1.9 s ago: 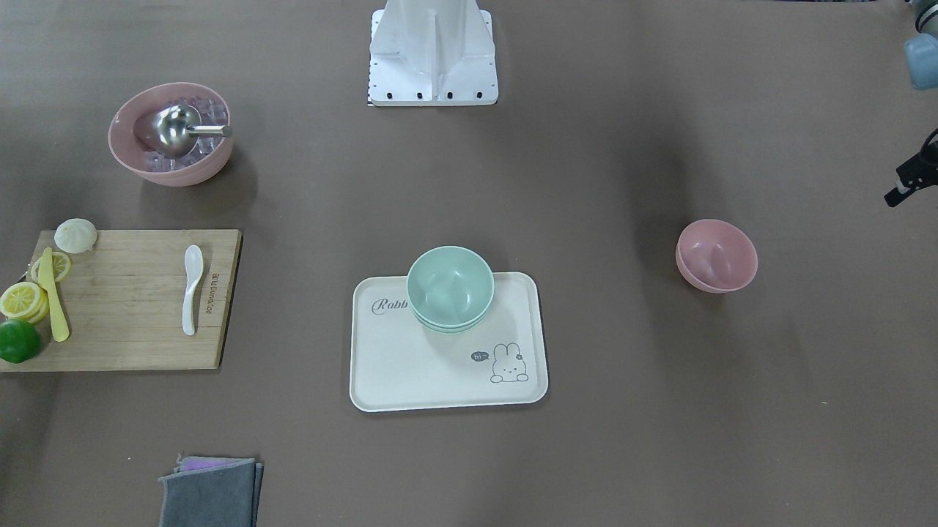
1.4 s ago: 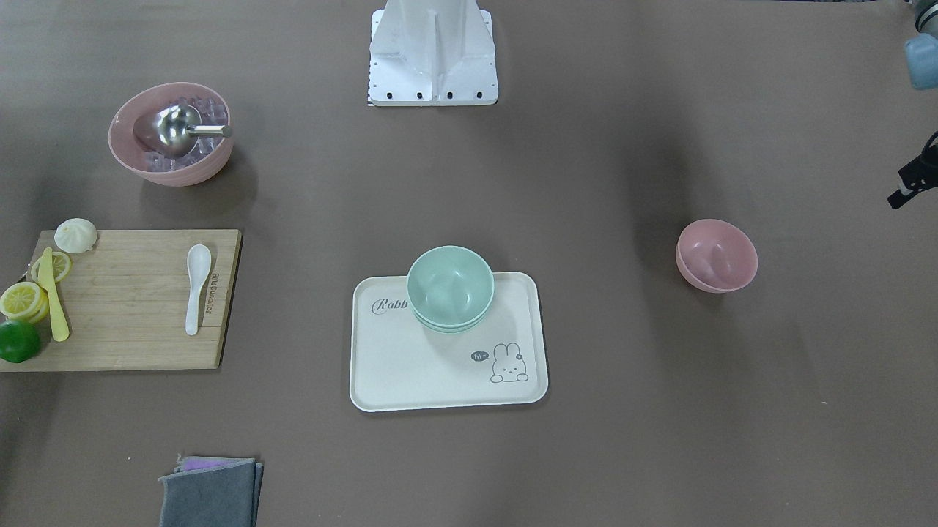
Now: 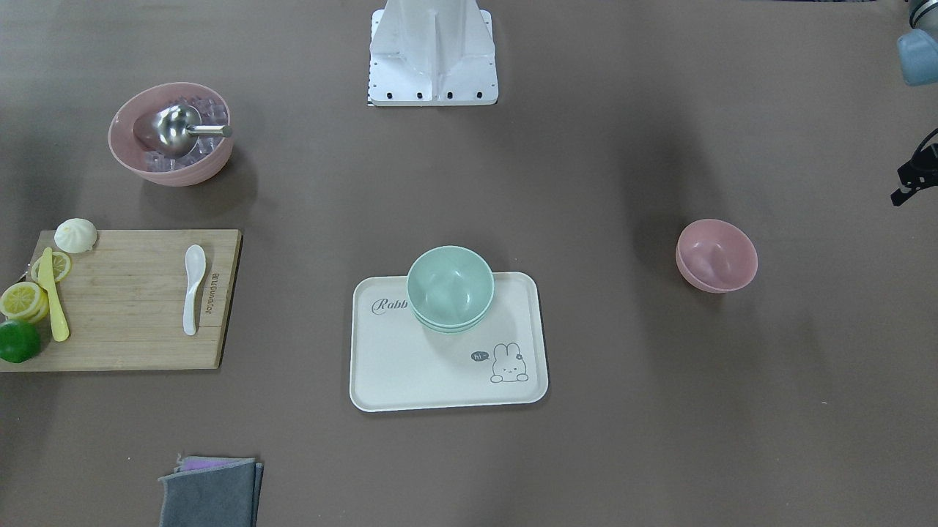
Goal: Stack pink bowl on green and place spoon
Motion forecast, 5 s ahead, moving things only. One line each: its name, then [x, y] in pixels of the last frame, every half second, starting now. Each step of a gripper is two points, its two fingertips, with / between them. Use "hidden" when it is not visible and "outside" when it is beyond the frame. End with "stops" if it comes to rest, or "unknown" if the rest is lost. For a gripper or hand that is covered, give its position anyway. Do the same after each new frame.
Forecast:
small pink bowl: [717, 256] [717, 256] [717, 256] [716, 256] [716, 256] [705, 257] [613, 269] [545, 267] [495, 268] [471, 275] [451, 281]
white spoon: [193, 285] [193, 285] [193, 285] [193, 285] [193, 285] [193, 285] [193, 285] [193, 285] [195, 286] [200, 286] [218, 285]
robot's left gripper: outside/[896, 203] [934, 224]/[879, 212] [868, 247]/[816, 236] [792, 258]/[744, 248] [771, 263]/[737, 256] [741, 264]/[737, 263] [655, 270]/[653, 270] [566, 265]/[564, 265] [523, 262]/[521, 262] [504, 264]/[502, 263] [506, 255]/[475, 252]
robot's right gripper: outside outside [54, 275]/outside [118, 283]/[60, 288] [133, 282]/[75, 288] [138, 282]/[81, 288] [194, 279]/[140, 283] [225, 282]/[171, 285] [222, 290]/[172, 292] [211, 295]/[192, 296] [212, 299]/[208, 299]

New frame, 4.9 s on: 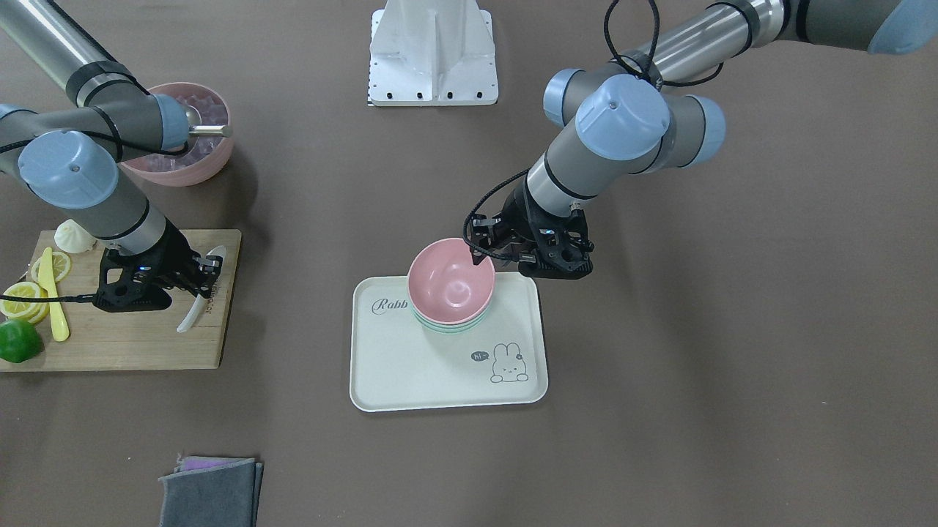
white spoon: [204, 287] [273, 278] [331, 278] [382, 282] [434, 287] [435, 293] stops
robot's left gripper: [504, 259]/[480, 257] [582, 228]/[533, 220] [699, 217]/[652, 205] [723, 217]/[677, 205] [724, 218]/[678, 206] [755, 220]/[708, 210] [853, 232]/[800, 220] [913, 212]/[860, 198] outside/[886, 186] stops
robot's right gripper: [209, 297]/[205, 297] [260, 299]/[256, 298] [388, 264]/[384, 263] [447, 270]/[443, 269] [446, 290]/[441, 288] [374, 304]/[324, 296] [104, 306]/[42, 311] outside outside outside outside

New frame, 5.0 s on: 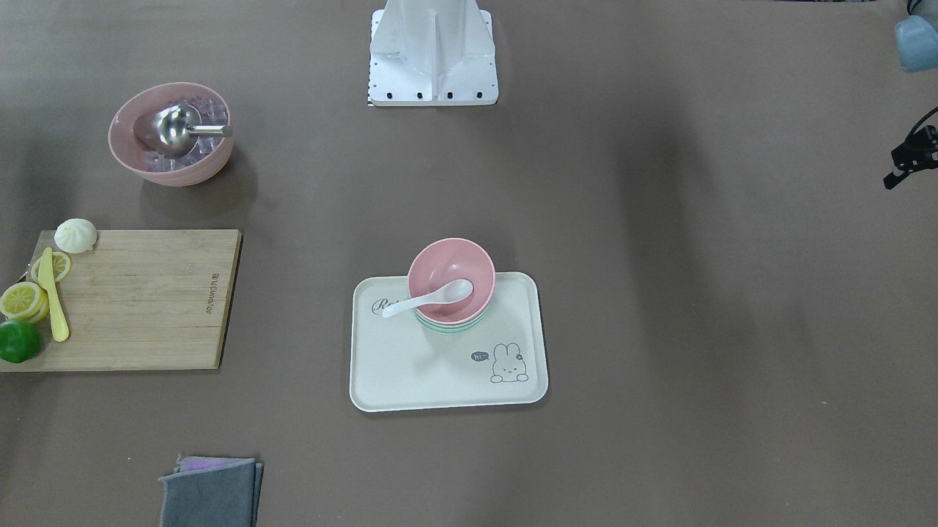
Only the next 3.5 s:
robot's left gripper: outside/[888, 186] outside/[895, 192] outside/[900, 204] outside/[900, 211] stops

